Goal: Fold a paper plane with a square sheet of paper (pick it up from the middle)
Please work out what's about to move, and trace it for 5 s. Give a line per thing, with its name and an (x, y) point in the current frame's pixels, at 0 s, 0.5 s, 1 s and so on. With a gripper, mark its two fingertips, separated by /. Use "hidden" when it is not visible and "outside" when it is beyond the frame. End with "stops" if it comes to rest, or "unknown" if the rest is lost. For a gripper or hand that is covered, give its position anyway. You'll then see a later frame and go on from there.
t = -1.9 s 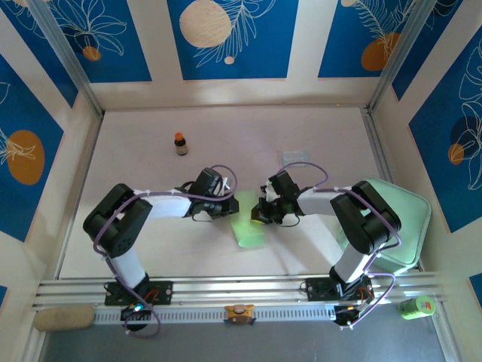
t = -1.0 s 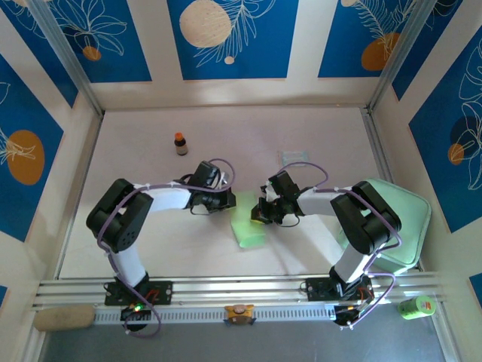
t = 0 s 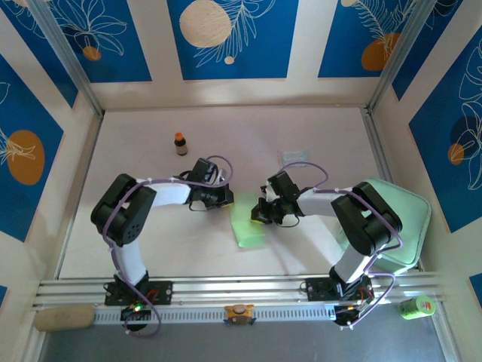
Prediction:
robot's left gripper: (233, 202)/(233, 202) (229, 200)/(230, 200) (223, 191)/(223, 191) (236, 198)/(236, 198) (232, 198)/(233, 198) (228, 195)/(228, 195) (223, 193)/(223, 192) (235, 206)/(235, 206) (234, 212)/(235, 212) (236, 215)/(236, 215) (236, 220)/(237, 220)

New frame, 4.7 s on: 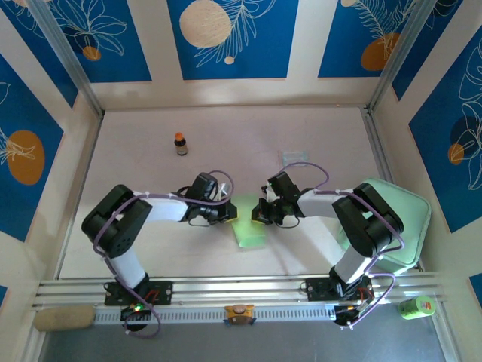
robot's left gripper: (238, 217)/(238, 217) (233, 221)/(234, 220) (241, 224)/(242, 224) (237, 230)/(238, 230) (240, 228)/(241, 228) (237, 236)/(237, 235) (242, 230)/(242, 229) (242, 239)/(242, 239) (238, 245)/(239, 245) (237, 240)/(238, 240) (238, 244)/(239, 244)

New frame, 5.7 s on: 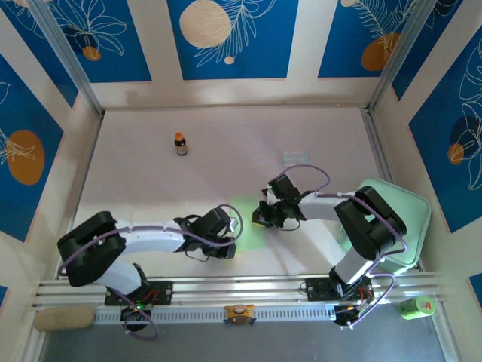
robot's left gripper: (233, 254)/(234, 254) (226, 213)/(226, 213) (241, 199)/(241, 198) (237, 202)/(238, 202) stops
robot's right gripper: (254, 222)/(254, 222) (256, 217)/(261, 218) (268, 232)/(274, 235) (265, 233)/(271, 237) (261, 240)/(270, 244) (259, 242)/(268, 246) (257, 241)/(265, 245) (256, 237)/(264, 241) (259, 241)/(268, 247) (256, 241)/(264, 246) (255, 236)/(263, 241)

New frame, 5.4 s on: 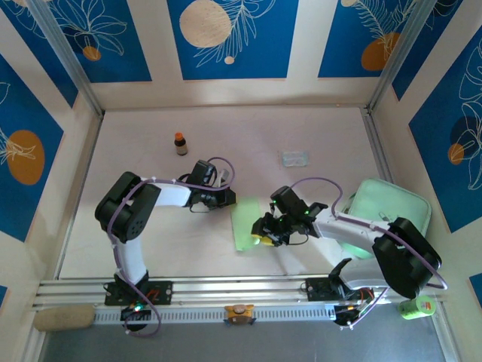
robot's left gripper: (236, 202)/(237, 202) (236, 202)/(237, 202) (236, 202)/(237, 202) (236, 202)/(237, 202) (235, 202)/(239, 201) (229, 196)/(237, 194) (239, 209)/(242, 209) (238, 214)/(245, 216) (247, 229)/(259, 242) (247, 223)/(261, 241) (251, 226)/(256, 234)
robot's right gripper: (254, 234)/(262, 239) (254, 234)/(261, 238) (248, 230)/(258, 234) (249, 218)/(259, 224) (252, 222)/(256, 224) (255, 220)/(256, 221) (253, 216)/(257, 219) (253, 213)/(253, 213) stops

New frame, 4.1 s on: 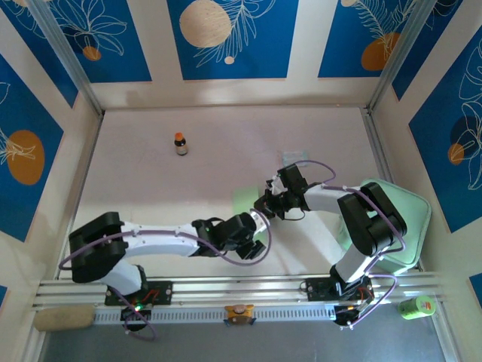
robot's left gripper: (249, 230)/(261, 244) (247, 222)/(260, 240) (251, 227)/(256, 233) (252, 228)/(252, 228) (262, 225)/(262, 225) (257, 225)/(258, 226) (253, 226)/(254, 226) (250, 226)/(253, 227) (246, 227)/(247, 228) (246, 224)/(246, 224) (244, 223)/(245, 223)
robot's right gripper: (253, 212)/(254, 212) (253, 212)/(254, 212) (253, 212)/(254, 213) (258, 208)/(263, 212) (276, 208)/(281, 212) (273, 222)/(275, 223) (263, 228)/(263, 228) (261, 232)/(261, 232) stops

